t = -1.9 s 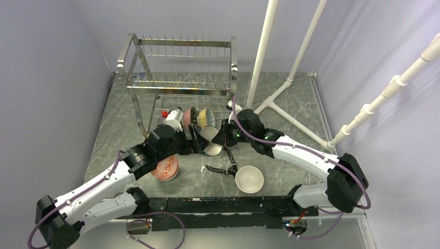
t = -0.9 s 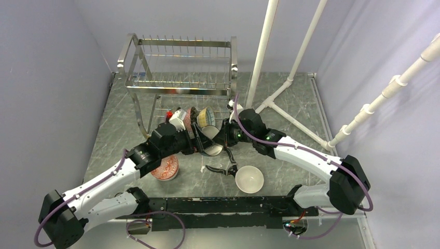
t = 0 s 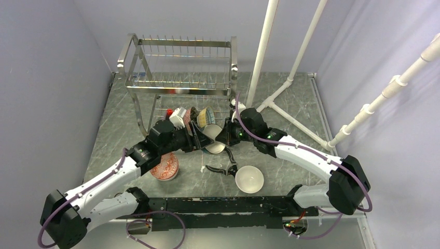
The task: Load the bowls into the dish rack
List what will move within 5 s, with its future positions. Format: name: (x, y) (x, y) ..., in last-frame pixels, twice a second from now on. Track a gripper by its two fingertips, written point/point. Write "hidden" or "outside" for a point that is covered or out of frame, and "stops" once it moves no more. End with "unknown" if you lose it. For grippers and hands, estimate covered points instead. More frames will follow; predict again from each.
teal bowl with white inside: (213, 139) (212, 140) (205, 141) (185, 134) (167, 120) (160, 113) stops
robot's left gripper: (204, 143)/(213, 141) (205, 143)/(214, 141) (198, 144)/(207, 142) (177, 140)/(189, 138) (156, 123)/(171, 122) (150, 111)/(166, 111) (150, 110)/(165, 112) (145, 116)/(159, 117) (146, 115)/(160, 116) (148, 116)/(162, 118) (149, 114)/(162, 116)

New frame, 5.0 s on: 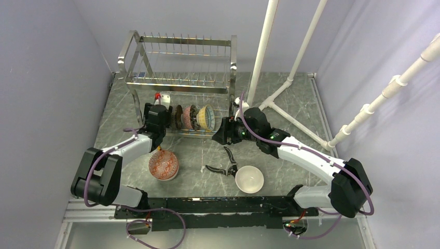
robot's left gripper: (149, 114)/(162, 116) (149, 115)/(163, 116) (147, 114)/(164, 114) (144, 111)/(163, 110) (147, 119)/(167, 117) (148, 113)/(164, 111) (147, 115)/(158, 112) (147, 119)/(162, 115) (160, 129)/(175, 126) (200, 151)/(213, 152) (226, 165)/(237, 168)
robot's right gripper: (213, 137)/(225, 134) (213, 137)/(225, 134) (213, 137)/(225, 134) (213, 138)/(225, 134) (213, 138)/(225, 134) (213, 138)/(224, 135) (213, 138)/(224, 135) (213, 139)/(225, 135) (228, 150)/(241, 147) (243, 152)/(258, 153) (248, 149)/(262, 151)

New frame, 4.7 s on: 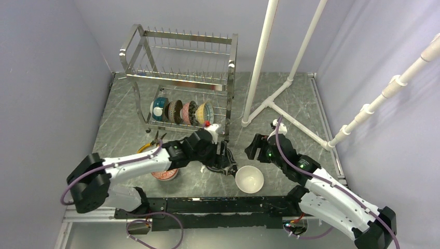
white bowl: (249, 180) (249, 180) (247, 176) (237, 166) (232, 158) (232, 157) (231, 153) (228, 149) (225, 144) (225, 144) (220, 146)
robot's left gripper: (216, 159)/(229, 163) (232, 169)/(241, 172) (239, 176)/(241, 176) (234, 166)/(235, 167) (219, 154)/(219, 154) (216, 147)/(225, 149) (207, 147)/(222, 148) (215, 151)/(224, 149) (218, 150)/(226, 147) (219, 149)/(225, 147) (213, 151)/(221, 149)
robot's right gripper: (246, 149)/(261, 151) (248, 148)/(263, 150) (249, 147)/(264, 148) (245, 150)/(260, 151) (234, 157)/(248, 156) (238, 156)/(239, 156) (237, 153)/(238, 153) (231, 147)/(232, 147) (229, 143)/(230, 143) (228, 143)/(230, 143) (224, 138)/(233, 136)

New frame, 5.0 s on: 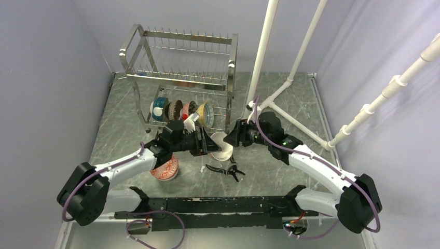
white bowl: (221, 147) (211, 141) (209, 133) (211, 125) (213, 116) (216, 112) (217, 111) (218, 111) (217, 113) (216, 114) (216, 117)
robot's left gripper: (213, 151)/(221, 149) (204, 145)/(213, 144) (190, 141)/(202, 142) (195, 129)/(207, 129) (204, 119)/(216, 119) (208, 114)/(220, 115) (211, 109)/(223, 112) (209, 107)/(222, 110) (210, 108)/(222, 113) (212, 110)/(214, 111) (208, 110)/(210, 111)
robot's right gripper: (224, 139)/(233, 137) (227, 134)/(236, 132) (228, 134)/(237, 133) (229, 134)/(239, 132) (231, 136)/(241, 134) stops

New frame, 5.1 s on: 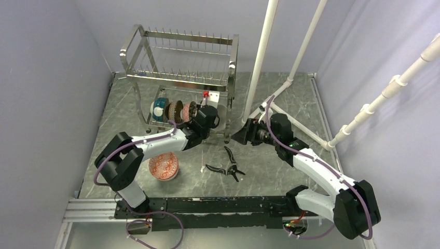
white bowl: (217, 118) (211, 124) (208, 130) (215, 136) (221, 139) (225, 139) stops
robot's left gripper: (206, 110)/(208, 111) (194, 112)/(196, 112) (197, 124)/(200, 125) (206, 130)/(208, 131) (204, 130)/(218, 134) (206, 137)/(220, 139) (213, 143)/(222, 143) (216, 144)/(224, 143) (218, 145)/(224, 142) (220, 143)/(225, 141) (216, 145)/(222, 142)
robot's right gripper: (232, 136)/(241, 136) (227, 131)/(237, 131) (220, 136)/(227, 137) (218, 138)/(220, 138) (223, 140)/(224, 139) (227, 139)/(228, 139) (228, 141)/(229, 141) (228, 140)/(229, 140) (230, 140)/(232, 139) (230, 139)/(232, 138) (229, 136)/(235, 135)

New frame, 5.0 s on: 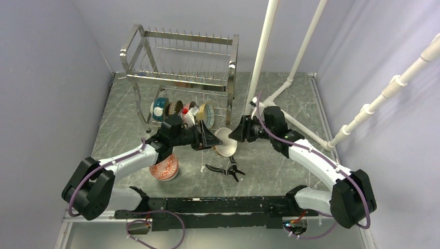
white bowl: (225, 142) (216, 128) (211, 119) (213, 117) (216, 116) stops
robot's left gripper: (215, 145)/(222, 142) (202, 130)/(211, 128) (199, 119)/(209, 119) (203, 117)/(213, 117) (207, 117)/(218, 119) (209, 118)/(221, 122) (207, 112)/(219, 114) (208, 109)/(214, 110) (211, 108)/(221, 110) (214, 107)/(223, 108) (209, 110)/(218, 111)
robot's right gripper: (229, 135)/(236, 134) (232, 129)/(241, 128) (233, 131)/(243, 130) (233, 132)/(244, 131) (233, 132)/(244, 131) (234, 132)/(244, 131) (234, 133)/(245, 132) stops

